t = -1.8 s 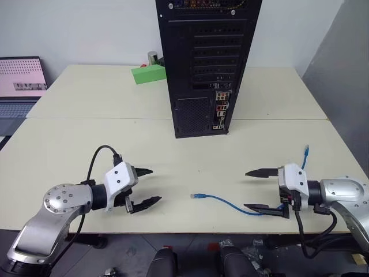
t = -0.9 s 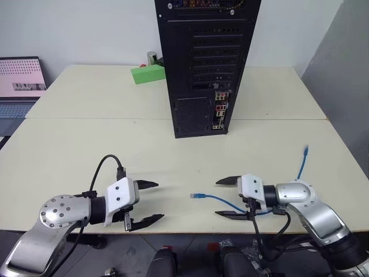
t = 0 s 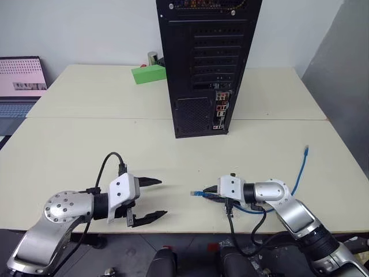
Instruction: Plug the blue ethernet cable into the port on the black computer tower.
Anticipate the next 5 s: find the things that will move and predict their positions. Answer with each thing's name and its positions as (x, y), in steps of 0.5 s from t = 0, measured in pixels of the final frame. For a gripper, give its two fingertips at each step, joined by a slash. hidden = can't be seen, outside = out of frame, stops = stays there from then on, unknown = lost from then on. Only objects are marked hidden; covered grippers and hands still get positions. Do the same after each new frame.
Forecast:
blue ethernet cable: (265, 211) (264, 207) (264, 208) (265, 208) (265, 208) (266, 204) (266, 203) (266, 202) (265, 203) (264, 205) (262, 196)
left gripper: (162, 182)/(168, 211) (178, 174)/(182, 202) (186, 178)/(187, 198) (191, 183)/(191, 193) (193, 185)/(192, 190) (194, 177)/(193, 183) (195, 172)/(194, 178) (195, 171)/(194, 177) (196, 171)/(195, 175) (190, 164)/(190, 172) (177, 151)/(184, 164)
right gripper: (202, 191)/(202, 196) (200, 185)/(200, 189) (200, 185)/(200, 190) (201, 185)/(201, 190) (202, 185)/(202, 190) (212, 175)/(209, 190) (214, 169)/(209, 189) (206, 170)/(200, 184) (204, 171)/(201, 177) (204, 171)/(202, 175) (213, 151)/(211, 154)

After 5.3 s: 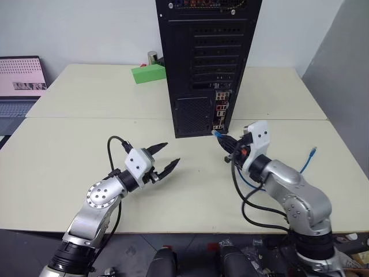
blue ethernet cable: (261, 189) (254, 178) (250, 176) (248, 175) stops
left gripper: (168, 143)/(180, 158) (171, 134)/(184, 147) (172, 130)/(186, 142) stops
right gripper: (220, 135)/(217, 138) (225, 118)/(223, 121) (223, 113)/(220, 115) (221, 111)/(218, 113) (221, 110)/(218, 111) (221, 108)/(218, 110) (221, 107)/(218, 109) (223, 111)/(220, 113) stops

